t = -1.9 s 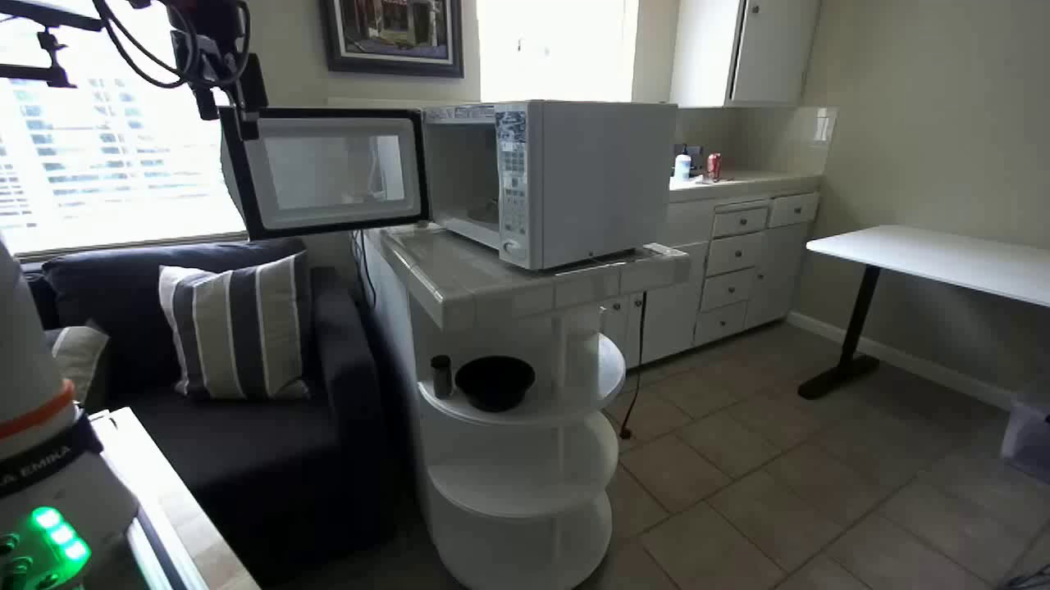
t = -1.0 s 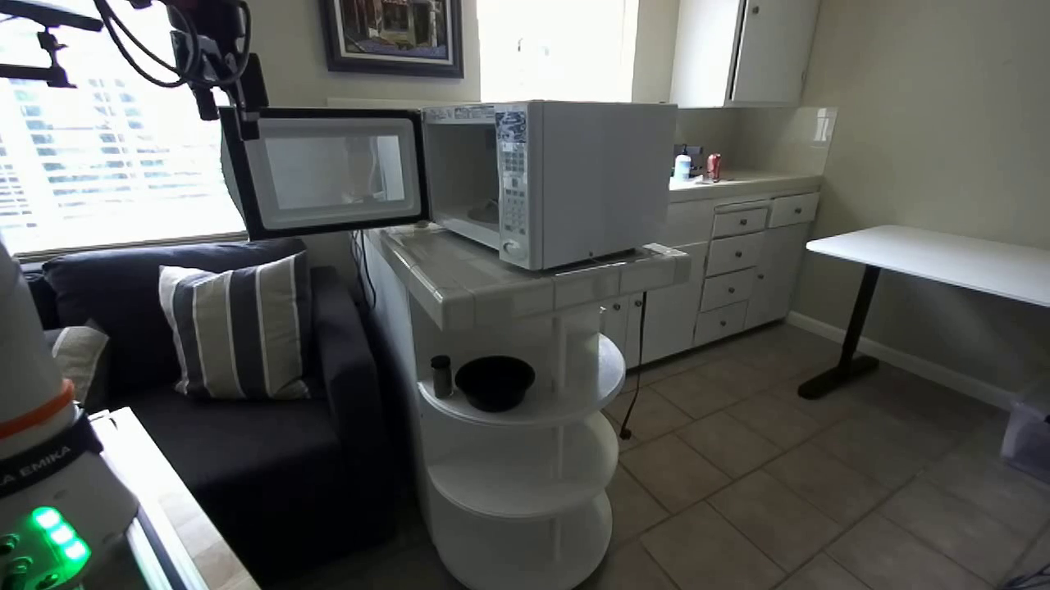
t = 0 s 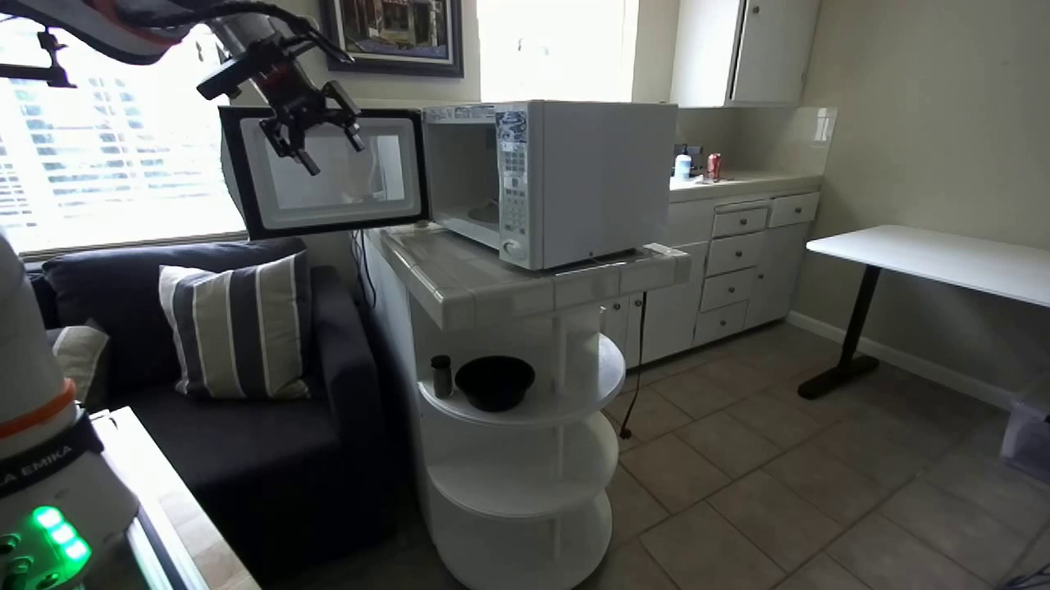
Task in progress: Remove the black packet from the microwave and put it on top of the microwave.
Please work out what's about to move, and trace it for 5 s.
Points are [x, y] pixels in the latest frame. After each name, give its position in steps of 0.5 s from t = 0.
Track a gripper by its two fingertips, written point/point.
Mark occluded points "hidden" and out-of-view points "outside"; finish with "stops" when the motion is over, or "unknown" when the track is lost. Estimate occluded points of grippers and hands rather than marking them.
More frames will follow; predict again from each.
gripper: [362, 151]/[321, 174] [399, 157]/[369, 191] [420, 146]/[399, 184] [420, 145]/[399, 184] [422, 139]/[404, 180] [440, 154]/[431, 195] [456, 179]/[448, 216] [469, 174]/[463, 209] [483, 185]/[481, 202] [486, 194]/[485, 199] [488, 192]/[486, 208]

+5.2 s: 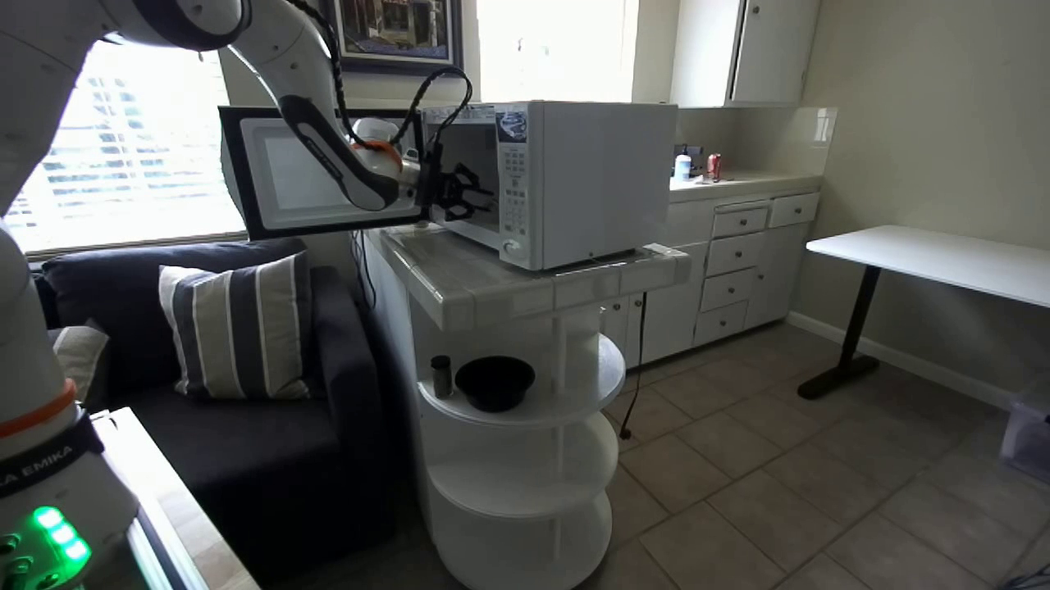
black packet: hidden hidden hidden hidden hidden [500, 208] [479, 198] [454, 184] [436, 158] [427, 121] [425, 80]
gripper: [491, 194]/[489, 208] [497, 197]/[496, 205] [498, 194]/[496, 210] [499, 191]/[497, 208] [499, 202]/[499, 202] [485, 206]/[484, 206] [459, 173]/[459, 173] [439, 152]/[439, 153] [419, 131]/[419, 131] [407, 81]/[407, 81] [402, 38]/[402, 38]

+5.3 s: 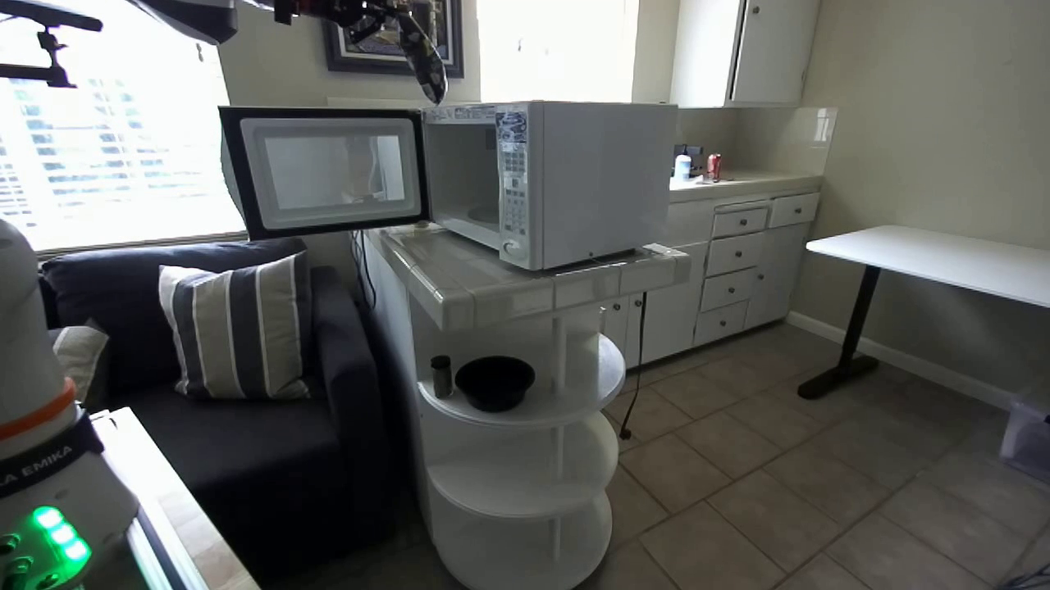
black packet: [423, 59] [457, 33] [494, 41] [519, 55] [528, 65] [536, 73] [533, 80] [527, 88] stops
gripper: [409, 13]/[409, 14] outside [482, 5]/[482, 6] [509, 21]/[509, 21] [516, 35]/[516, 35] [515, 52]/[515, 52] [512, 61]/[511, 68] [503, 61]/[491, 90] [484, 56]/[458, 88] [456, 53]/[418, 72] [433, 59]/[392, 73]

